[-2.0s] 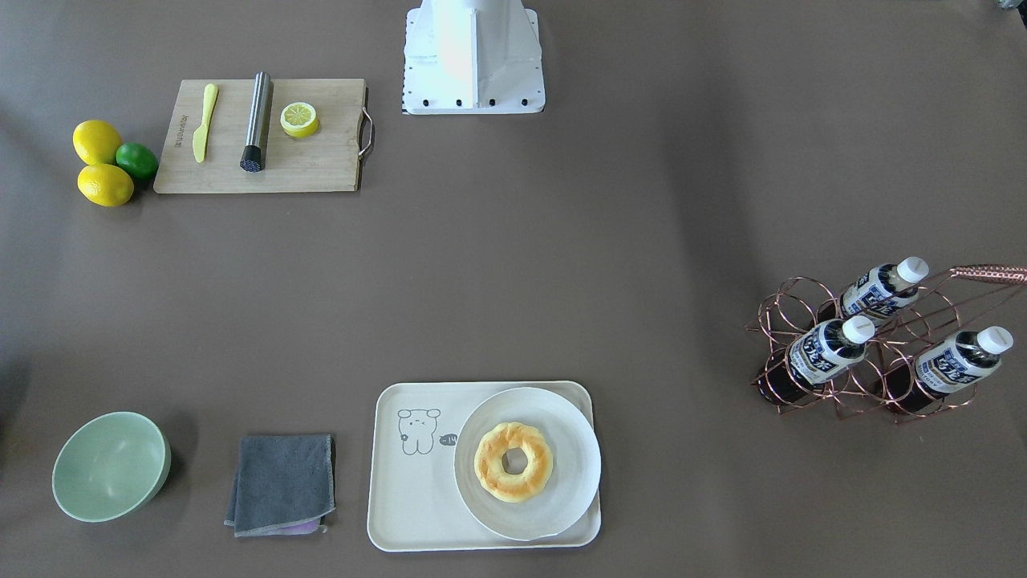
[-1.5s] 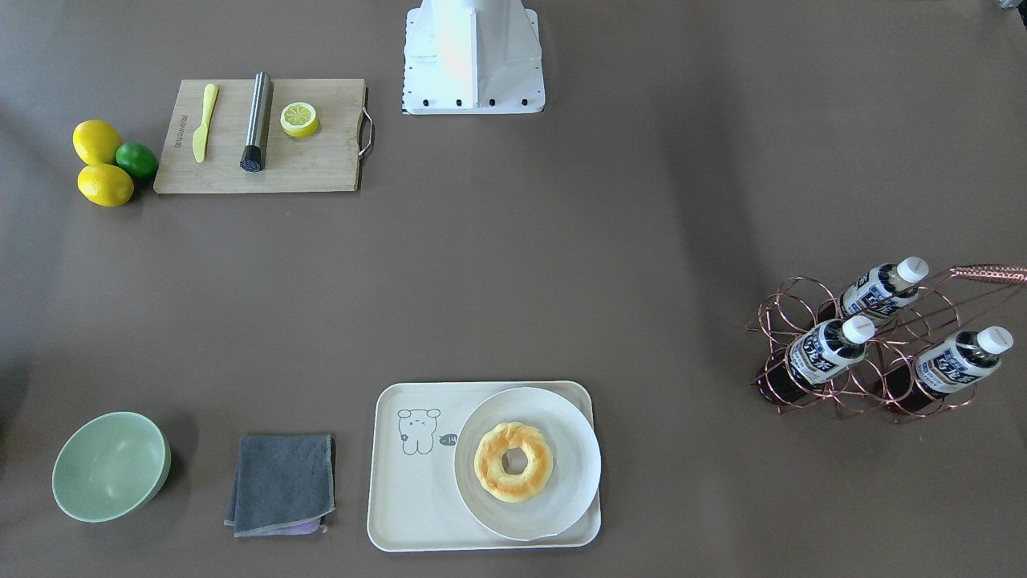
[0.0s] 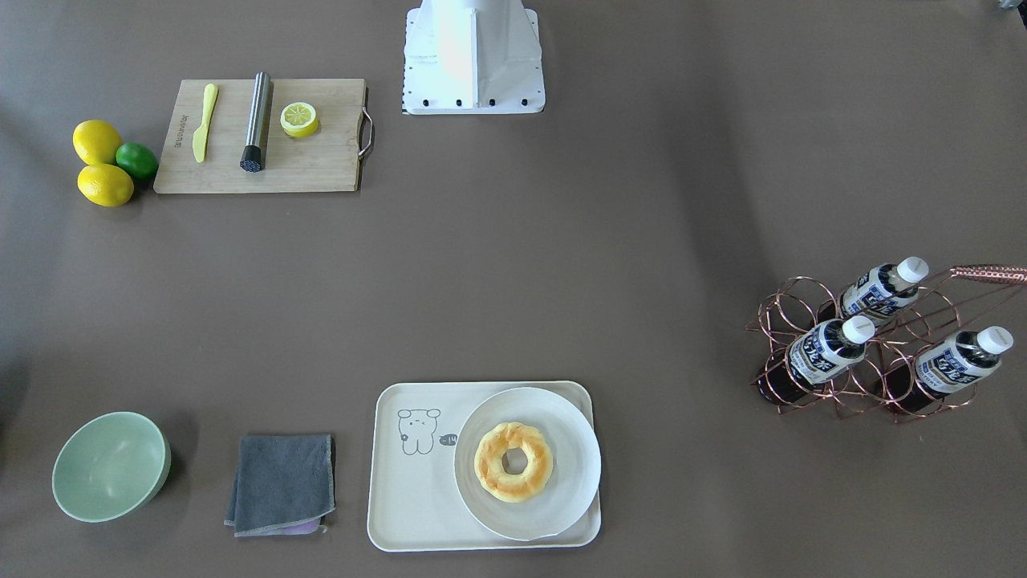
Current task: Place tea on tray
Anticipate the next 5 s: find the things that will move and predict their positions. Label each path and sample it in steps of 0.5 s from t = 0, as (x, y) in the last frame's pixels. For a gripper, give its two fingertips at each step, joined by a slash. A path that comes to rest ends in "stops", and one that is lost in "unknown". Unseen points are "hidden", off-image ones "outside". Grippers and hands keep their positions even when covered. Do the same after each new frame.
robot's left gripper: outside outside outside outside outside outside/(994, 172) (995, 224)/(935, 216) (959, 249)/(899, 240) (947, 262)/(891, 254) (941, 268)/(890, 261) (928, 272)/(895, 268)

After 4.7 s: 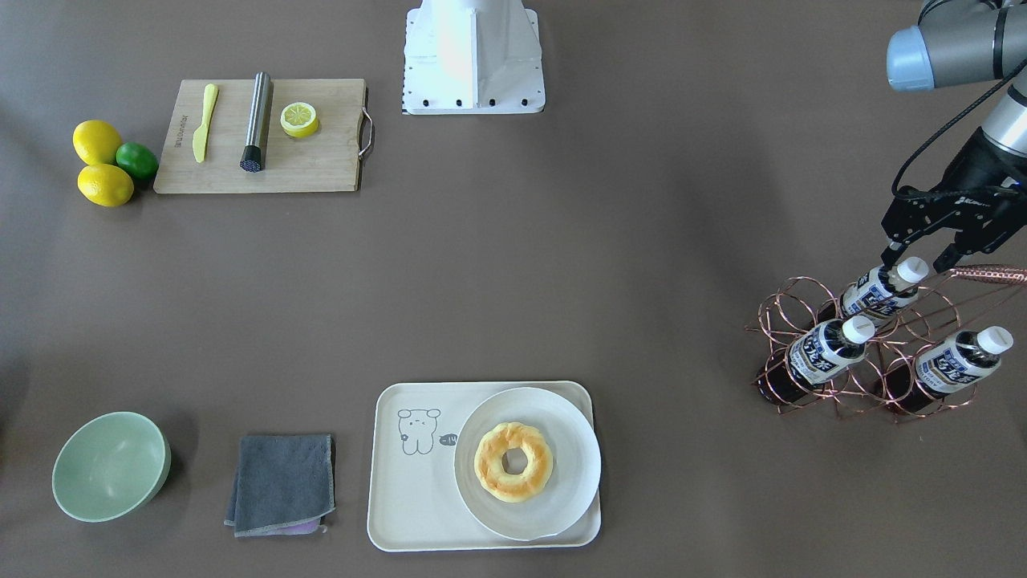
tea bottle with white cap: (871, 297) (873, 293) (894, 279) (875, 226) (790, 178) (654, 190) (518, 202) (489, 210) (478, 218) stops
robot's left gripper: (939, 271)/(890, 263) (921, 272)/(896, 268) (945, 257)/(920, 253) (1005, 197)/(976, 195) (830, 114)/(803, 112) (626, 128)/(600, 127) (521, 163)/(497, 164) (499, 181)/(476, 182) (498, 181)/(474, 182) (520, 162)/(456, 160) (599, 169)/(533, 165)
robot's right gripper: outside outside outside outside outside outside outside outside outside outside (131, 191)/(63, 224)

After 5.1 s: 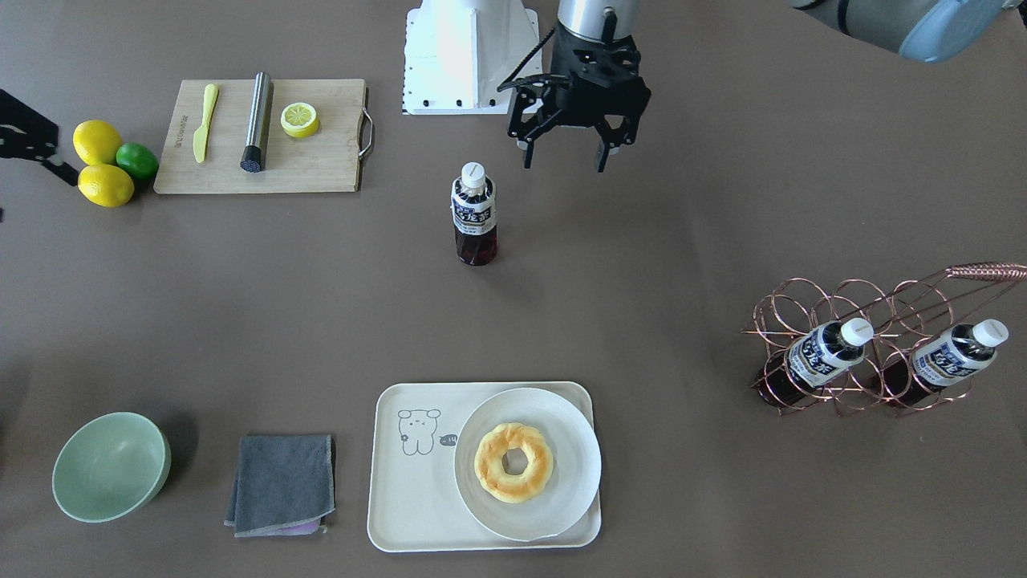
tea bottle with white cap: (473, 217) (473, 217) (473, 217) (473, 217) (473, 217) (473, 217) (473, 217) (465, 244) (454, 275) (416, 423) (405, 446)
robot's left gripper: (617, 173)/(550, 168) (734, 207)/(669, 197) (782, 216)/(719, 207) (788, 212)/(725, 203) (789, 213)/(726, 204) (789, 214)/(727, 206) (789, 216)/(726, 208) (788, 217)/(725, 208) (788, 214)/(726, 205) stops
robot's right gripper: (185, 189)/(118, 221) (405, 149)/(337, 171) (487, 136)/(421, 152) (504, 157)/(442, 170) (501, 169)/(448, 179) (500, 178)/(449, 187) (496, 181)/(454, 189) (484, 200)/(460, 203) (440, 312)/(411, 316) (403, 443)/(372, 445) (405, 451)/(375, 454)

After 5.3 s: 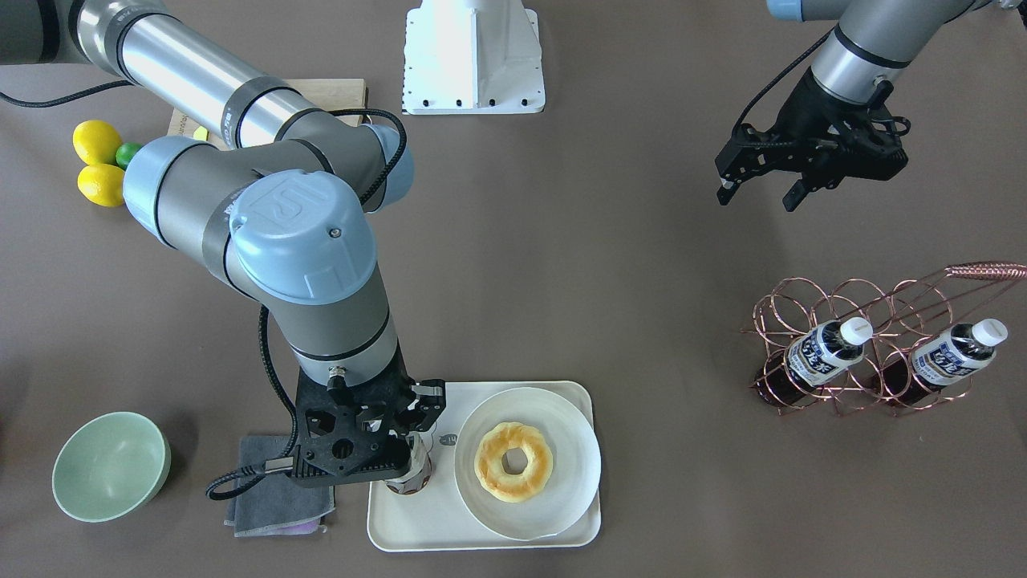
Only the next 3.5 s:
robot's left gripper: (786, 206)/(724, 200) (785, 204)/(723, 199) (819, 201)/(758, 200) (1005, 196)/(934, 190) outside outside outside outside
robot's right gripper: (401, 448)/(372, 451) (406, 441)/(374, 445) (381, 424)/(295, 439) (183, 377)/(94, 402) (21, 292)/outside outside outside outside

